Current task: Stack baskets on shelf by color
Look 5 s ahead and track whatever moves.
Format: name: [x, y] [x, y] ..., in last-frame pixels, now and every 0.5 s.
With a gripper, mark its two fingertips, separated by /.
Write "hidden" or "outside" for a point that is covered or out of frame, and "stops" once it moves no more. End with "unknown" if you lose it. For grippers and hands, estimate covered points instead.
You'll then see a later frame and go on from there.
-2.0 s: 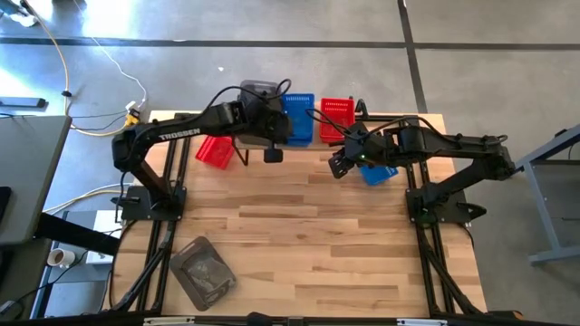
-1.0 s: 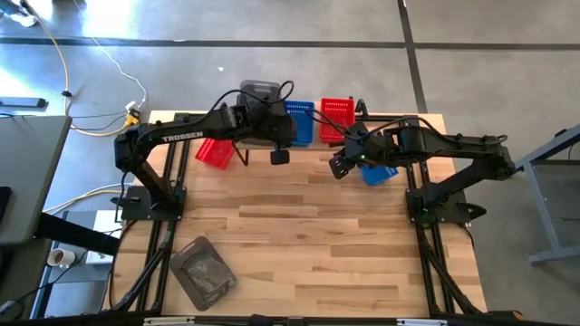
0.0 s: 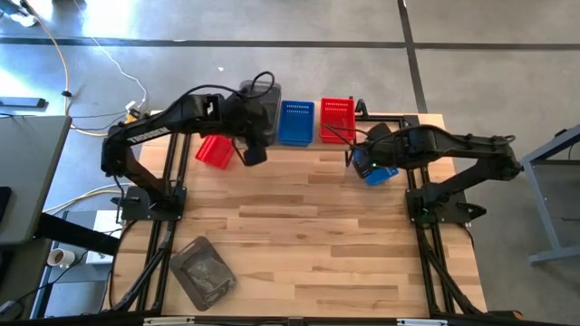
robot's left gripper: [268, 128]/[270, 137] [243, 140]/[247, 147] [214, 123]/[220, 129] [186, 102]/[194, 105] [196, 105]/[203, 106] [211, 93]/[218, 93] [202, 82]/[209, 82] [201, 100]/[208, 101] [205, 100]/[212, 101] [209, 91]/[216, 92] [206, 110]/[213, 113]

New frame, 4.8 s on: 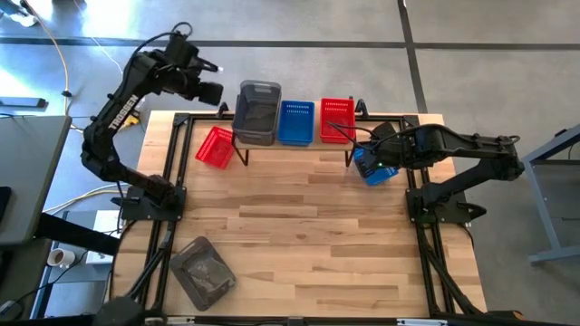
robot's left gripper: [206, 95]/[212, 97] [207, 132]/[213, 136] [211, 154]/[217, 158] [206, 162]/[211, 167] [207, 164]/[212, 169] [209, 164]/[214, 172] [205, 168]/[210, 176] [190, 175]/[196, 182] [190, 174]/[197, 179] [193, 166]/[202, 169] [195, 160]/[204, 161]

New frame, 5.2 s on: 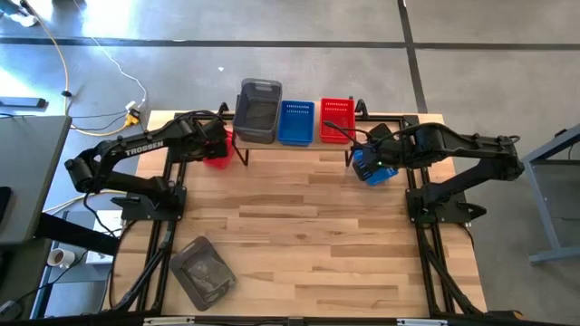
red slotted basket: [217, 148] [217, 148] [217, 148] [217, 148] [217, 148] [217, 148] [217, 148] [216, 147] [215, 146] [212, 137] [208, 128]
robot's left gripper: [198, 158]/[207, 157] [200, 156]/[208, 152] [195, 163]/[202, 158] [200, 163]/[207, 157] [202, 165]/[209, 160] [201, 165]/[206, 161] [203, 166]/[207, 163] [204, 164]/[205, 164] [200, 157]/[200, 156] [197, 149]/[198, 148] [193, 141]/[193, 141]

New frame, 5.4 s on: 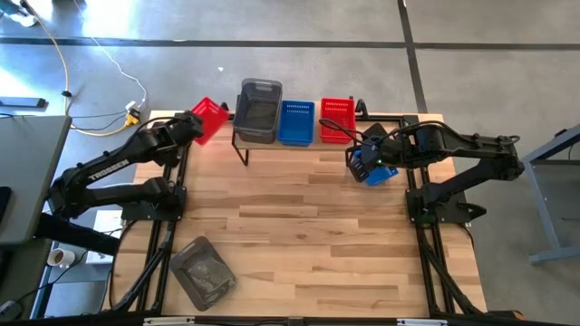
red slotted basket: [206, 120] [206, 109] [206, 95] [204, 80] [220, 82] [241, 93] [257, 115] [263, 134] [269, 142] stops
robot's left gripper: [188, 134]/[189, 134] [189, 124]/[189, 124] [192, 113]/[192, 112] [188, 96]/[188, 96] [200, 98]/[200, 98] [221, 101]/[221, 101] [234, 124]/[234, 124] [240, 142]/[240, 142] [246, 148]/[246, 148] stops
robot's right gripper: [356, 156]/[363, 151] [355, 156]/[362, 151] [355, 156]/[362, 151] [354, 156]/[361, 151] [346, 154]/[353, 149] [333, 154]/[339, 150] [318, 171]/[324, 168] [300, 177]/[307, 174] [287, 171]/[294, 171] [286, 156]/[292, 157] [284, 150]/[288, 151]

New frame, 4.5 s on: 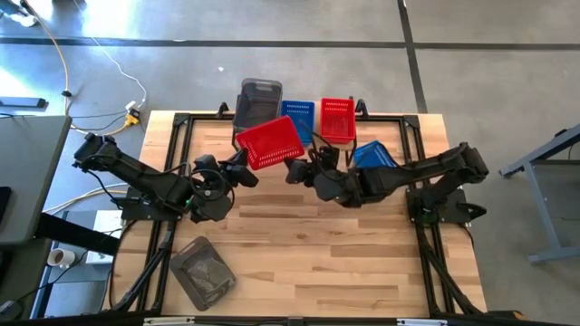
red slotted basket: [270, 143] [270, 143] [270, 141] [271, 139] [273, 132] [291, 116] [320, 99] [344, 86] [347, 91] [340, 104] [340, 109]
robot's left gripper: [246, 149]/[246, 149] [247, 149]/[247, 149] [249, 150]/[250, 150] [255, 157]/[262, 161] [260, 163]/[270, 172] [260, 162]/[269, 171] [261, 152]/[271, 161] [261, 140]/[271, 148] [256, 124]/[267, 132] stops
robot's right gripper: [286, 157]/[292, 158] [284, 150]/[288, 151] [286, 146]/[286, 146] [287, 139]/[287, 139] [289, 122]/[289, 122] [306, 106]/[306, 106] [332, 83]/[332, 83] [357, 71]/[357, 71] [357, 84]/[357, 84] [351, 102]/[351, 102] [352, 105]/[352, 105]

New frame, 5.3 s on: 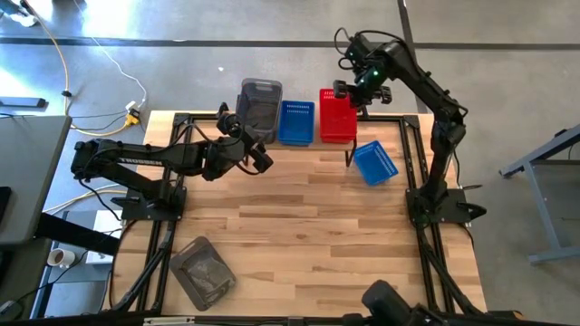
robot's left gripper: [259, 123]/[269, 133] [260, 123]/[269, 133] [259, 123]/[269, 133] [259, 123]/[269, 133] [258, 133]/[266, 144] [253, 179]/[257, 191] [237, 220]/[239, 232] [218, 257]/[221, 268] [219, 278]/[223, 290] [219, 292]/[223, 303] [221, 293]/[226, 303]
robot's right gripper: [350, 108]/[350, 108] [352, 106]/[352, 106] [351, 106]/[351, 106] [350, 104]/[355, 105] [343, 95]/[349, 95] [336, 106]/[341, 104] [323, 142]/[327, 137] [321, 155]/[325, 149] stops

